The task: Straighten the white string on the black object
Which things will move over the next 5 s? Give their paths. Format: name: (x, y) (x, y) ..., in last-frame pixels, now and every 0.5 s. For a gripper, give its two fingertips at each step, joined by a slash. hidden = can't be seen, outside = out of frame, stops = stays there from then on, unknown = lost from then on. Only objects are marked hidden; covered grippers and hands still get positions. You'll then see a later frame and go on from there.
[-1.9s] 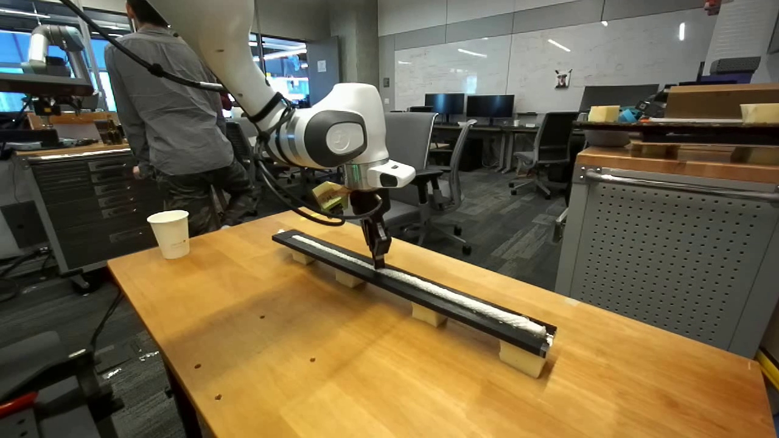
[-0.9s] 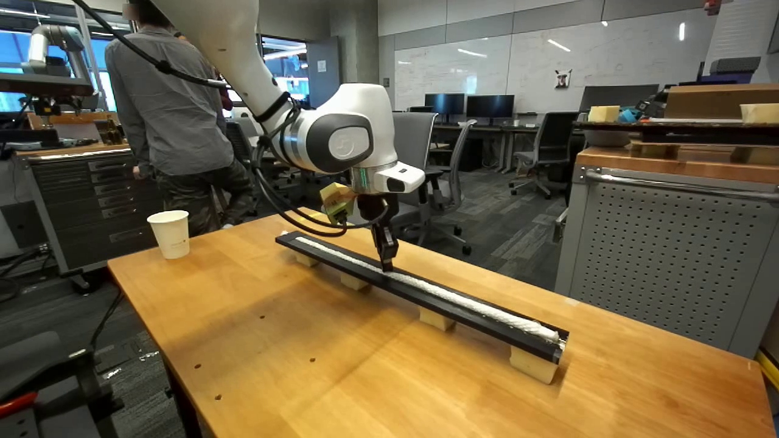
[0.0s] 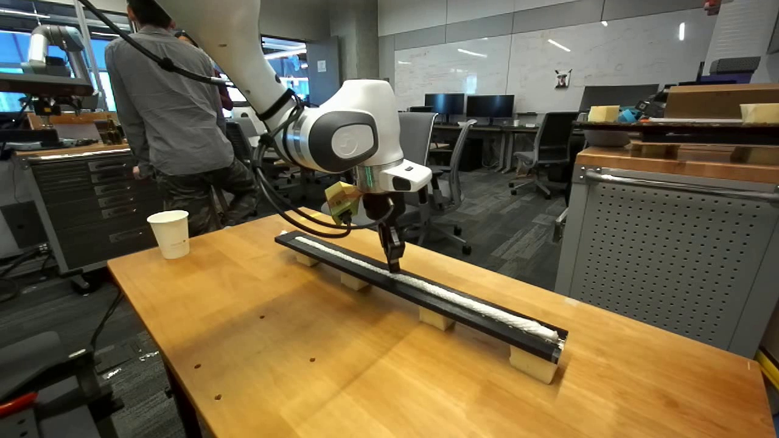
gripper: (395, 272)/(395, 271) (393, 268)/(393, 267) (395, 276)/(395, 276) (398, 277)/(398, 276) (412, 279)/(411, 279) (417, 283)/(417, 283) (418, 285)/(418, 285) (428, 286)/(428, 286) (436, 290)/(436, 289) stops

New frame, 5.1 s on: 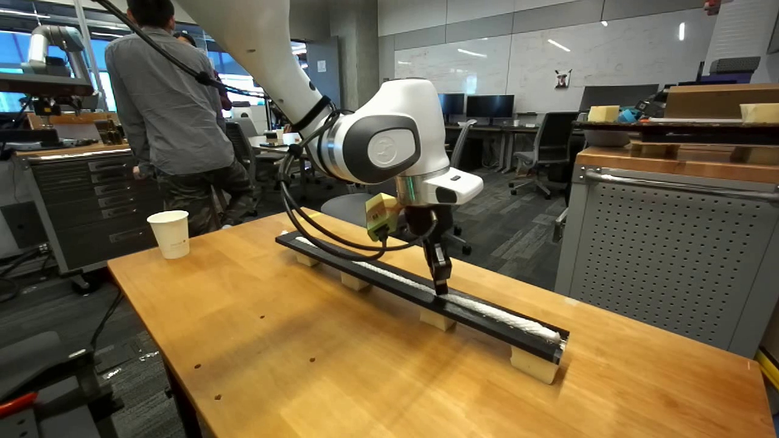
gripper: (442, 293)/(442, 293) (457, 298)/(457, 297) (462, 298)/(462, 297) (466, 302)/(466, 301) (470, 301)/(470, 301) (483, 304)/(483, 304) (483, 308)/(482, 308) (484, 311)/(484, 311) (491, 312)/(491, 311) (503, 315)/(503, 315) (502, 320)/(502, 320)

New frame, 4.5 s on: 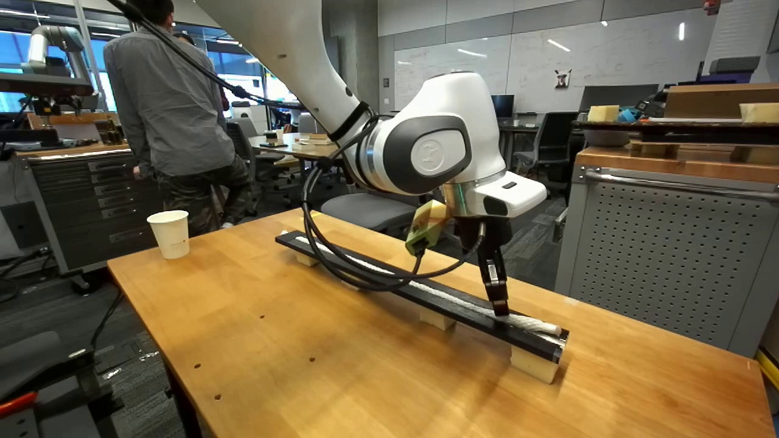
gripper: (503, 315)/(503, 315) (502, 320)/(502, 320) (503, 320)/(503, 319) (514, 318)/(514, 317) (522, 317)/(522, 317) (523, 323)/(523, 322) (524, 324)/(524, 323) (535, 325)/(535, 325) (540, 329)/(540, 328) stops

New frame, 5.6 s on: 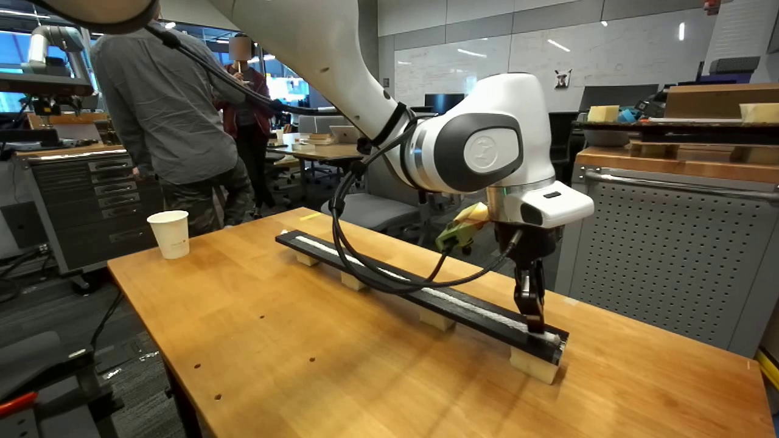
gripper: (538, 333)/(538, 333) (538, 335)/(538, 335) (540, 324)/(540, 324) (543, 299)/(543, 299) (556, 308)/(556, 308) (549, 321)/(549, 320) (545, 328)/(545, 327) (549, 334)/(549, 333) (557, 340)/(557, 340) (561, 342)/(562, 341) (561, 345)/(561, 345)

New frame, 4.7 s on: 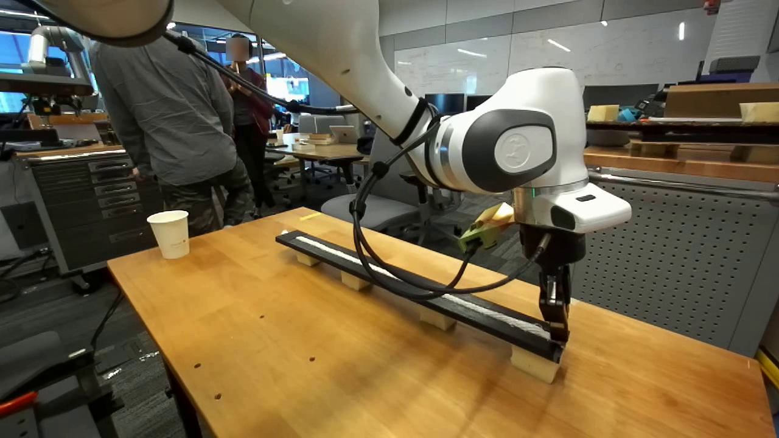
gripper: (561, 342)/(561, 342) (561, 345)/(561, 345) (561, 332)/(561, 332) (555, 332)/(555, 332) (540, 324)/(540, 323) (534, 325)/(534, 325) (536, 332)/(536, 331) (536, 334)/(536, 333) (536, 328)/(536, 328) (500, 288)/(500, 288) (438, 260)/(438, 260)

